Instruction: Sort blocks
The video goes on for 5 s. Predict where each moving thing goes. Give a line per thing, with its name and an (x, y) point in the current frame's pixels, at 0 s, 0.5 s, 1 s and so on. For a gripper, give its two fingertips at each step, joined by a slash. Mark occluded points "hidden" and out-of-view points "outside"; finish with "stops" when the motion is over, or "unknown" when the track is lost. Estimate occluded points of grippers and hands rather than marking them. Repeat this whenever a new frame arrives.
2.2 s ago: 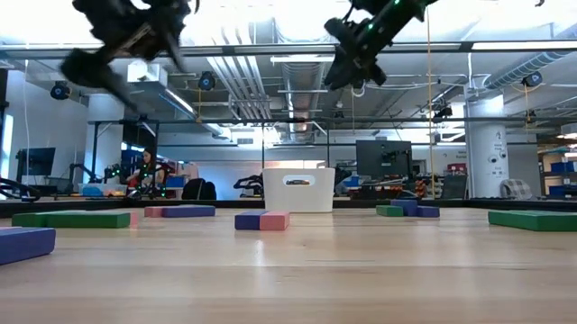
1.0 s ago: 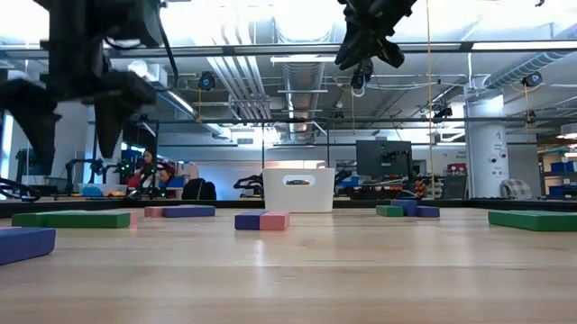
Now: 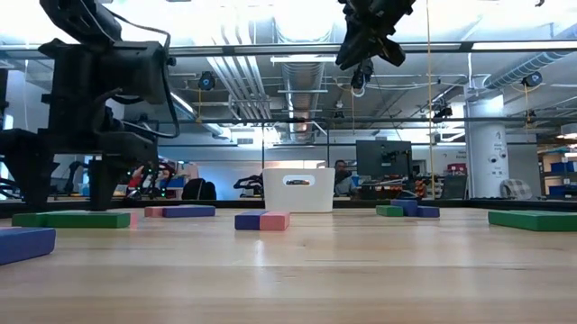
green block: (50, 219) (50, 219) (50, 219) (38, 219) (72, 189) (188, 88) hidden hidden hidden hidden hidden
left gripper: (39, 214)/(96, 214) (46, 217)/(92, 216) (53, 219)/(87, 218) (61, 219)/(77, 218) (91, 189)/(107, 187) (195, 88)/(210, 85) (229, 23)/(236, 22) (238, 8)/(242, 8) (244, 4)/(248, 4) (247, 4)/(252, 4) (246, 10)/(252, 10)
right gripper: (335, 64)/(343, 70) (336, 65)/(344, 71) (337, 66)/(344, 72) (338, 68)/(345, 74) (340, 74)/(348, 81) (334, 56)/(340, 63) (348, 27)/(353, 28) outside outside outside outside

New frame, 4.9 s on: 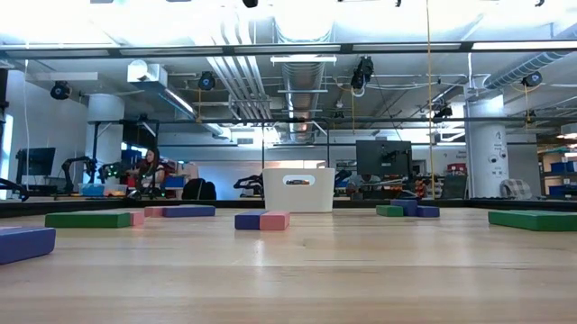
left gripper: (248, 6)/(253, 6) (241, 24)/(263, 11) (238, 36)/(283, 3) (236, 41)/(281, 8) (235, 43)/(279, 11) (237, 43)/(279, 12) (251, 37)/(276, 8) (266, 30)/(273, 4) (263, 27)/(262, 12) (251, 32)/(249, 28) (239, 47)/(240, 43)
right gripper: outside outside outside outside outside outside outside (367, 5)/(371, 9) (345, 12)/(349, 17) (331, 20)/(336, 25) (350, 24)/(356, 25)

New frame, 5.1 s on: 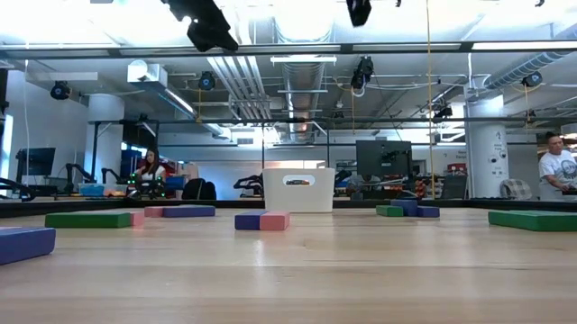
left gripper: (237, 50)/(238, 46) (240, 73)/(242, 68) (243, 95)/(246, 89) (251, 134)/(255, 130) (254, 164)/(260, 159) (254, 188)/(261, 184) (254, 198)/(262, 195) (252, 201)/(260, 197) (242, 199)/(257, 201) (239, 199)/(256, 202) (249, 206)/(258, 204)
right gripper: (354, 25)/(361, 25) (342, 16)/(345, 19) (329, 6)/(330, 12) (326, 6)/(327, 12) (327, 11)/(329, 17) (328, 13)/(329, 19) (328, 14)/(330, 20) (328, 14)/(330, 21) (328, 14)/(330, 22) stops

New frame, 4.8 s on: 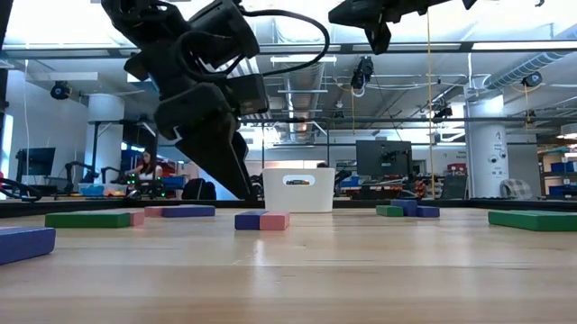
purple block: (252, 220) (252, 220) (321, 212) (368, 229) (370, 230) (370, 230) (370, 230) (365, 222) (343, 177) (320, 133) (307, 123)
left gripper: (250, 202)/(256, 201) (247, 212)/(261, 209) (243, 226)/(260, 222) (252, 192)/(261, 188) (254, 119)/(260, 102) (247, 46)/(254, 17) (235, 23)/(237, 19) (236, 25)/(238, 21) (237, 27)/(239, 23) stops
right gripper: (328, 14)/(330, 22) (331, 25)/(333, 32) (331, 27)/(334, 34) (349, 26)/(352, 32) (359, 49)/(368, 55) (361, 107)/(381, 111) (376, 213)/(408, 211) (376, 223)/(398, 233) (352, 179)/(367, 186) (327, 135)/(335, 140) (313, 125)/(317, 129)

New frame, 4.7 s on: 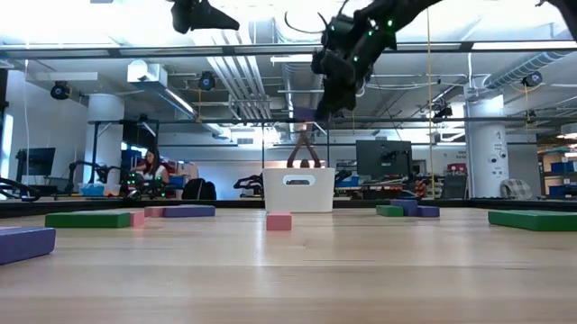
purple block: (311, 115) (304, 128) (302, 138) (305, 142) (306, 158) (305, 178) hidden hidden hidden hidden hidden
left gripper: (238, 29)/(240, 25) (237, 30)/(239, 26) (235, 31)/(237, 27) (234, 32)/(236, 28) (234, 32)/(236, 29) (233, 33)/(235, 30) (228, 41)/(235, 33) (209, 72)/(240, 41) (182, 133)/(216, 116) (164, 175)/(198, 167) (162, 189)/(189, 185)
right gripper: (317, 118)/(322, 121) (309, 130)/(314, 134) (306, 140)/(310, 143) (309, 144)/(313, 148) (310, 160)/(315, 163) (307, 168)/(312, 172) (304, 129)/(309, 135) (321, 48)/(325, 53) (324, 44)/(329, 50) (327, 44)/(331, 49) (328, 49)/(332, 54)

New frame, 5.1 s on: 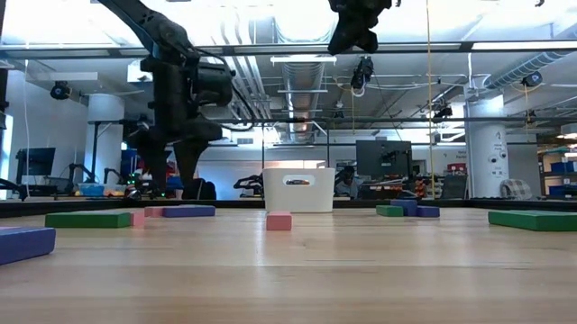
pink block: (166, 212) (166, 212) (166, 212) (166, 212) (166, 212) (166, 212) (164, 212) (159, 180) (87, 91) hidden hidden
left gripper: (161, 192)/(188, 189) (166, 197)/(189, 196) (162, 202)/(186, 202) (159, 207)/(183, 207) (163, 209)/(181, 209) (167, 211)/(179, 211) (168, 212)/(178, 212) (167, 181)/(175, 182) (108, 96)/(115, 91) outside outside

